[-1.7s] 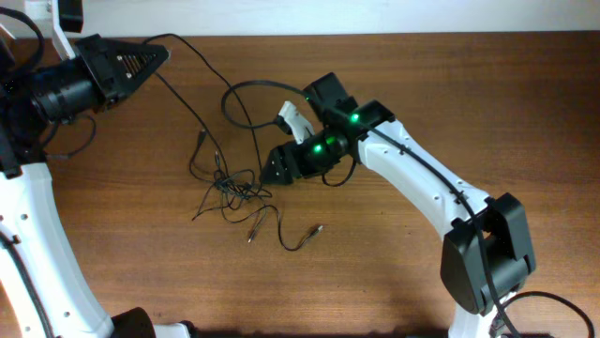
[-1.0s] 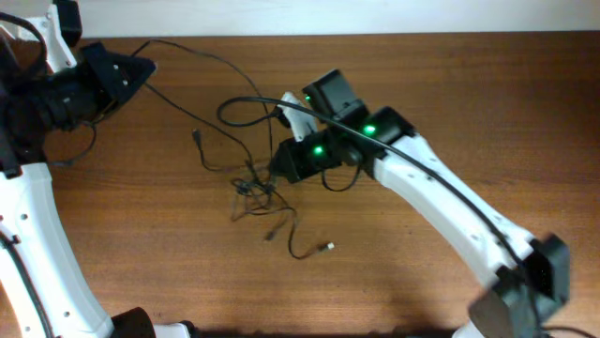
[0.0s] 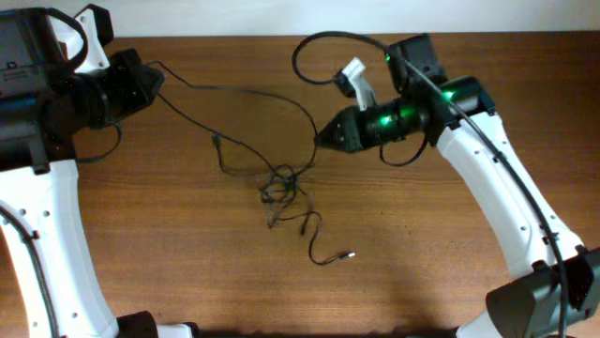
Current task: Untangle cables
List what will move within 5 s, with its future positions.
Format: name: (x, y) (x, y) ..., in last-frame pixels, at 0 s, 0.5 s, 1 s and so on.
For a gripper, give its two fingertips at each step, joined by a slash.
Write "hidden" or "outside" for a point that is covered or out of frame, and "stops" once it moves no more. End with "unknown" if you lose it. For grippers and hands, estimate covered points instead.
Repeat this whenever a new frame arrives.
thin black cable: (293, 205) (289, 201) (269, 193) (246, 186) (230, 186) (229, 184) (227, 182) (225, 180) (240, 185) (277, 187) (267, 191)
long thick black cable: (244, 131) (225, 135) (206, 117) (199, 104) (192, 104) (191, 102) (190, 99) (190, 99) (196, 95) (167, 103) (170, 123)
dark grey USB cable: (259, 177) (257, 176) (243, 170) (235, 167) (224, 169) (222, 167) (220, 163) (219, 161) (233, 167) (265, 171) (253, 173)
robot's left gripper: (162, 76)/(162, 76) (161, 77)/(161, 77) (165, 74)/(165, 74) outside (142, 5)/(142, 5) (142, 5)/(142, 5) (142, 5)/(142, 5) (142, 5)/(142, 5) (142, 5)/(142, 5) (78, 11)/(78, 11) (30, 52)/(30, 52)
robot's right gripper: (318, 141)/(318, 141) (382, 123)/(382, 123) (384, 149)/(393, 149) (344, 152)/(357, 150) (258, 174)/(276, 160) (234, 165)/(247, 153) (232, 161)/(238, 155) (227, 154)/(239, 145) (232, 147)/(232, 147) (322, 163)/(322, 163) (362, 179)/(377, 181)

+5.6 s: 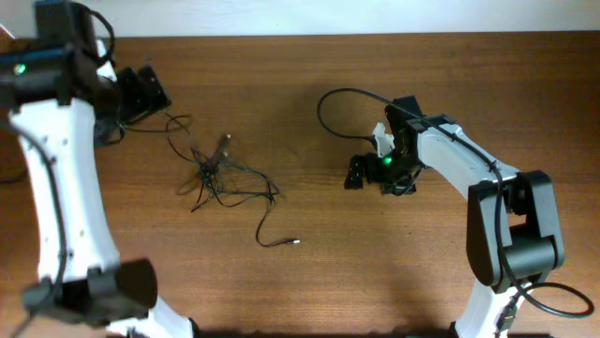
thin black cable: (239, 195) (239, 194) (240, 193) (240, 192) (240, 192) (249, 181) (272, 169) (282, 171) (279, 175) (289, 167) (287, 170)
long thick black cable: (186, 150) (196, 153) (206, 156) (208, 157) (200, 148) (205, 140) (226, 139) (238, 139) (238, 141) (249, 141) (247, 145)
dark grey USB cable: (225, 175) (229, 173) (234, 171) (234, 171) (234, 171) (241, 161) (259, 151) (272, 150) (267, 152) (279, 150) (278, 156)
robot's left gripper: (117, 129)/(165, 101) (103, 148)/(151, 120) (178, 128)/(228, 113) (184, 145)/(216, 137) (201, 164)/(212, 161) (214, 159)/(214, 159) (250, 124)/(250, 124) (265, 145)/(265, 145) (257, 153)/(257, 153) (281, 139)/(281, 139) (248, 144)/(248, 144)
robot's right gripper: (348, 187)/(383, 191) (351, 187)/(387, 191) (351, 187)/(387, 191) (351, 187)/(388, 191) (352, 186)/(388, 191) (331, 185)/(354, 194) (286, 154)/(297, 163) (271, 148)/(288, 157) (288, 144)/(295, 149) (291, 148)/(294, 150) (295, 138)/(312, 149)

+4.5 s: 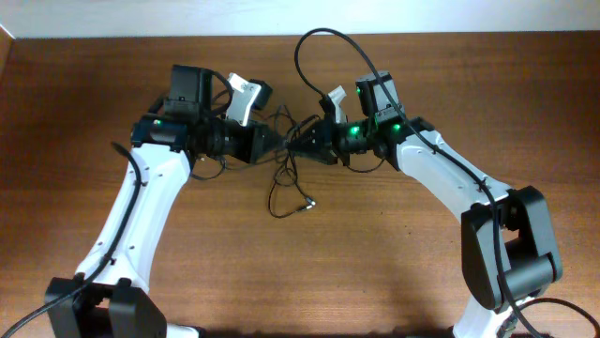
thin black cable: (289, 167) (287, 170) (286, 172) (288, 176) (304, 184) (311, 187) stops
long thick black cable: (249, 141) (247, 145) (245, 149) (246, 152) (256, 150) (245, 147) (242, 148) (232, 146) (223, 146) stops
dark grey USB cable: (279, 150) (278, 156) (277, 162) (278, 167) (285, 169) (270, 169) (265, 179) stops
robot's left gripper: (281, 139)/(281, 139) (248, 144)/(248, 144) (269, 160)/(269, 160) (280, 164)/(280, 164) (260, 153)/(260, 153) (205, 151)/(205, 151) (171, 172)/(204, 151) (241, 168)/(257, 161) (256, 176)/(256, 176) (256, 180)/(256, 180) (252, 182)/(252, 182)
robot's right gripper: (291, 148)/(294, 150) (295, 138)/(312, 149) (283, 143)/(295, 156) (287, 145)/(292, 152) (336, 196)/(336, 196) (354, 199)/(354, 199) (351, 178)/(355, 178) (307, 173)/(324, 171) (282, 155)/(298, 158) (271, 157)/(280, 161) (272, 164)/(272, 164)

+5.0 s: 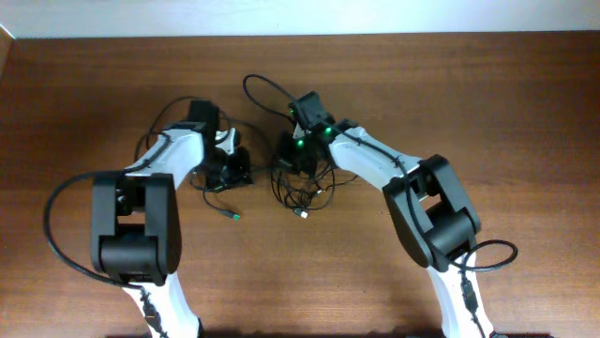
thin black cable: (313, 184) (313, 169) (314, 154) (315, 146) (318, 146) (321, 146) (322, 145) (313, 138) (306, 132) (357, 156) (398, 180)
long thick black cable: (221, 146) (222, 147) (223, 148) (223, 149) (224, 151) (225, 154) (226, 154) (225, 150) (205, 141) (190, 145) (176, 149)
dark grey USB cable: (264, 183) (264, 183) (263, 182) (264, 185) (268, 194) (271, 202) (275, 202) (268, 192) (211, 182) (197, 192) (185, 201)
robot's left gripper: (252, 182)/(252, 182) (266, 159)/(266, 159) (255, 179)/(270, 162) (242, 187)/(264, 170) (250, 189)/(269, 168) (288, 211)/(294, 176) (296, 203)/(303, 171) (287, 170)/(287, 170) (193, 194)/(193, 194) (165, 207)/(165, 207) (145, 216)/(145, 216)
robot's right gripper: (272, 164)/(272, 164) (279, 152)/(279, 152) (289, 130)/(289, 130) (317, 56)/(317, 56) (320, 41)/(320, 40) (310, 46)/(310, 46) (308, 53)/(308, 53) (307, 67)/(307, 67) (402, 45)/(402, 44) outside outside

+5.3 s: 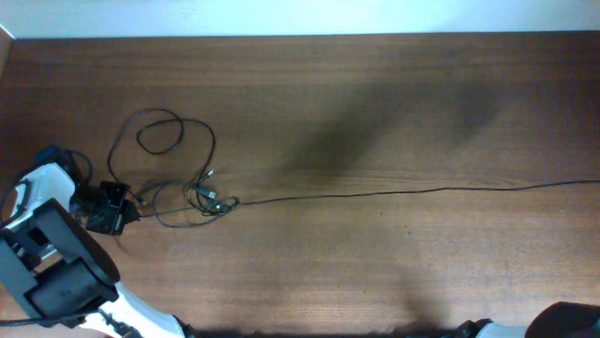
thin black cable: (398, 192) (352, 194) (352, 194) (352, 194) (353, 192) (354, 191) (356, 182) (379, 181) (422, 183) (445, 188) (450, 194)
long thick black cable: (170, 152) (166, 154) (166, 154) (166, 154) (170, 154) (174, 154) (176, 154) (196, 161) (207, 171) (207, 174) (217, 168)
dark grey USB cable: (182, 203) (175, 205) (175, 200) (175, 199) (182, 195) (191, 191) (195, 190) (209, 192) (204, 200) (195, 203) (208, 192)
robot's left gripper: (140, 218)/(140, 218) (133, 223)/(133, 223) (137, 219)/(137, 219) (141, 218)/(141, 218) (143, 219)/(143, 219) (164, 209)/(164, 209) (164, 210)/(164, 210) (164, 210)/(164, 210) (131, 226)/(131, 226) (127, 230)/(127, 230) (132, 199)/(141, 175)
robot's right gripper: outside (480, 157)/(518, 187) (279, 167)/(309, 181) (236, 158)/(251, 174) (235, 168)/(249, 183) (253, 170)/(266, 183) (259, 167)/(267, 177) (328, 188)/(328, 188) (430, 159)/(430, 159) (496, 174)/(496, 175) (445, 179)/(483, 198)

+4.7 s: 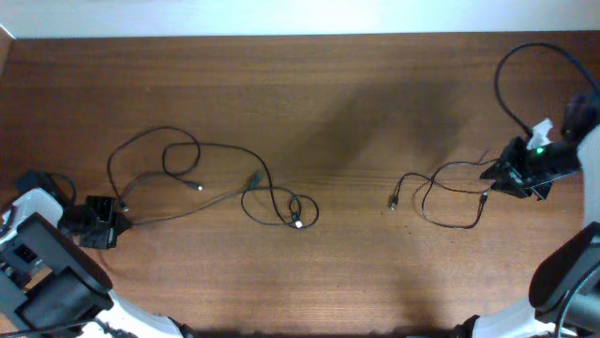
thin black cable: (448, 191) (451, 196) (451, 193) (467, 160) (566, 137) (571, 162) (572, 167) (572, 165) stops
long thick black cable: (207, 173) (223, 165) (236, 160) (236, 160) (236, 160) (236, 160) (236, 160) (236, 160) (236, 160) (225, 161) (217, 161)
dark grey USB cable: (195, 202) (217, 185) (234, 171) (234, 171) (234, 171) (234, 171) (234, 171) (234, 172) (234, 172) stops
robot's left gripper: (131, 226)/(131, 226) (151, 196)/(176, 162) (163, 192)/(196, 164) (163, 192)/(196, 164) (163, 192)/(196, 164) (163, 192)/(196, 164) (163, 192)/(196, 164) (163, 192)/(196, 163) (155, 163)/(181, 127) (245, 197)/(274, 182) (271, 216)/(293, 211)
robot's right gripper: (482, 178)/(490, 185) (433, 178)/(476, 192) (423, 195)/(451, 205) (455, 127)/(455, 127) outside outside (520, 114)/(545, 132) (417, 175)/(444, 185) (405, 178)/(435, 188) (404, 179)/(435, 189) (392, 183)/(421, 193)

